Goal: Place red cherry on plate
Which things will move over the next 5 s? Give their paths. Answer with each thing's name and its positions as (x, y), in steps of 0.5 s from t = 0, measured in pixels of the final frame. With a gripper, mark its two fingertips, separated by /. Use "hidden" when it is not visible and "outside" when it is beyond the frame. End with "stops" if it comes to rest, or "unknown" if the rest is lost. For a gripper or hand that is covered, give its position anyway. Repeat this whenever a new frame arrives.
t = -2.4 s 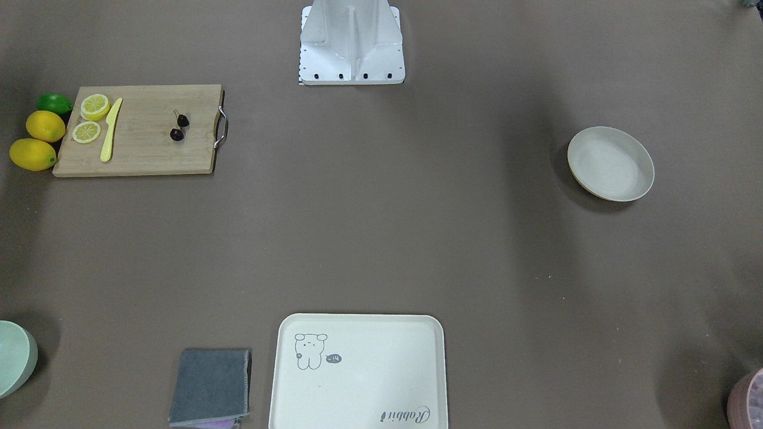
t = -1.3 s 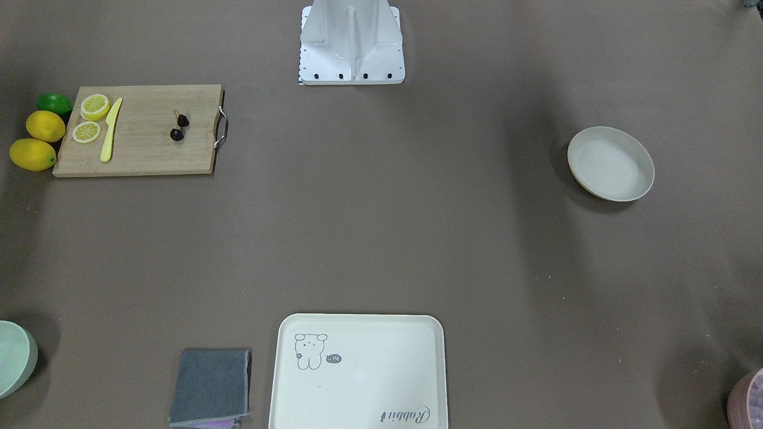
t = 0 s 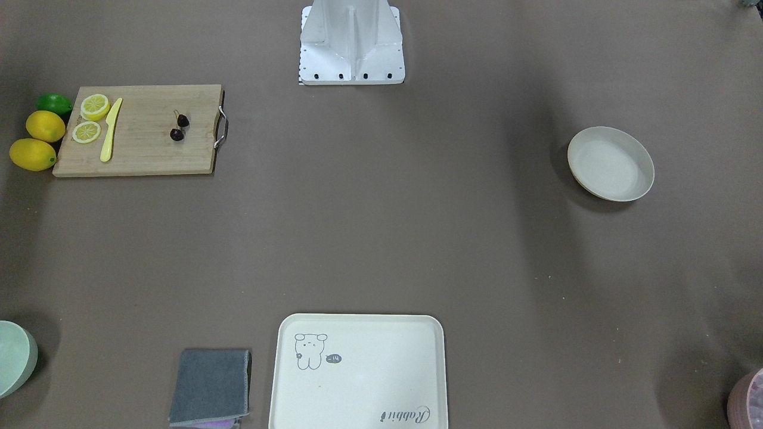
round cream plate: (610, 163) (610, 163) (610, 163) (610, 163) (610, 163) (610, 163) (610, 163) (605, 161) (599, 158) (579, 168) (532, 202)
robot's left gripper: outside outside outside outside (762, 181)/(720, 171) (686, 191)/(653, 177) (662, 186)/(634, 173) (650, 182)/(639, 176) (644, 180)/(643, 179) (631, 174)/(630, 173) (604, 214)/(603, 214)

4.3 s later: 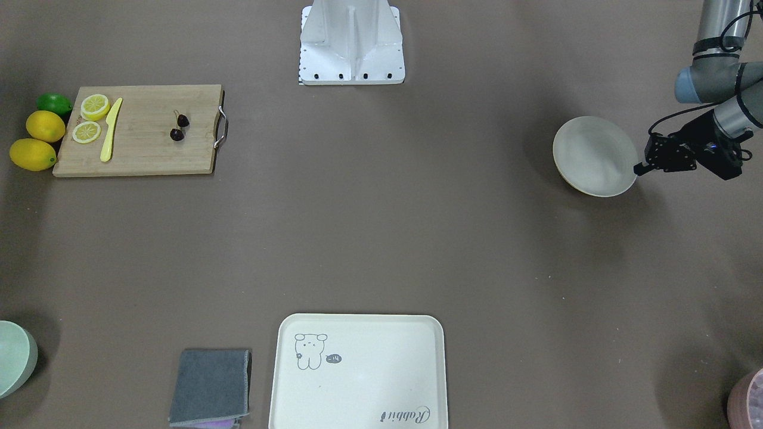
round cream plate: (595, 156) (548, 190) (499, 222) (401, 207) (379, 199) (364, 191) (351, 184) stops
robot's left gripper: (635, 173)/(634, 172) (615, 198)/(614, 197) (552, 230)/(551, 230) (450, 211)/(448, 211) (403, 189)/(402, 188) (396, 184)/(395, 184) (421, 196)/(393, 192) (489, 232)/(446, 227) (540, 249)/(493, 241) (558, 252)/(511, 246) (578, 256)/(530, 251)
robot's right gripper: outside outside outside outside outside outside outside outside (97, 143)/(56, 139) (174, 136)/(136, 132) (201, 123)/(164, 120)

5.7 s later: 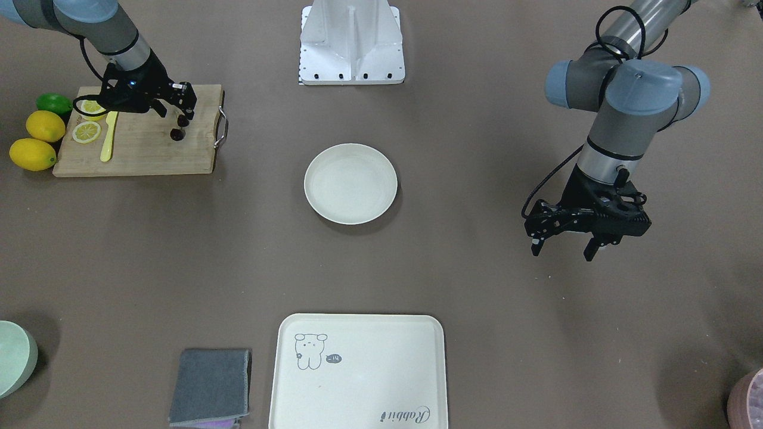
pair of dark red cherries: (179, 127) (181, 131) (183, 134) (213, 144) (273, 161) (333, 177) (352, 182) stops
robot's left gripper: (584, 259)/(536, 254) (584, 258)/(535, 253) (584, 259)/(536, 253) (613, 262)/(564, 259) (645, 261)/(594, 258) (649, 259)/(598, 256) (649, 259)/(598, 256) (644, 253)/(595, 250) (657, 239)/(609, 231) (744, 227)/(692, 216) outside/(760, 199)
robot's right gripper: (191, 120)/(168, 118) (178, 123)/(176, 123) (172, 126)/(171, 126) (222, 140)/(220, 140) (302, 160)/(301, 160) (347, 174)/(346, 174) (365, 177)/(353, 177) (368, 184)/(329, 182) (268, 199)/(223, 199) (109, 207)/(58, 213) outside

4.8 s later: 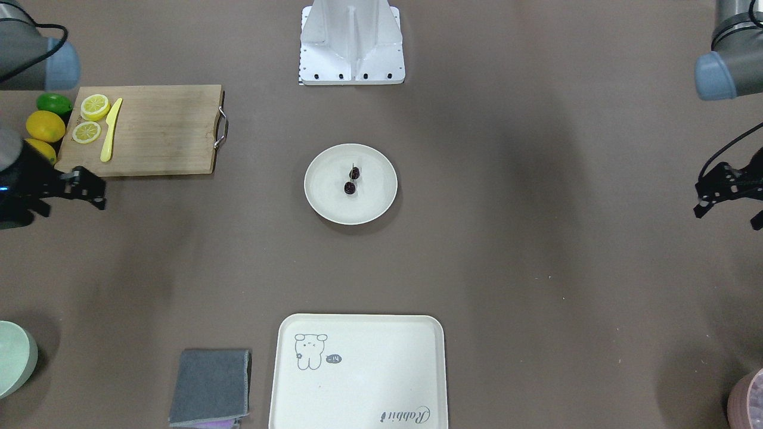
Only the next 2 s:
robot's left gripper: outside/(734, 207) outside outside outside outside
robot's right gripper: (15, 204)/outside outside outside outside outside

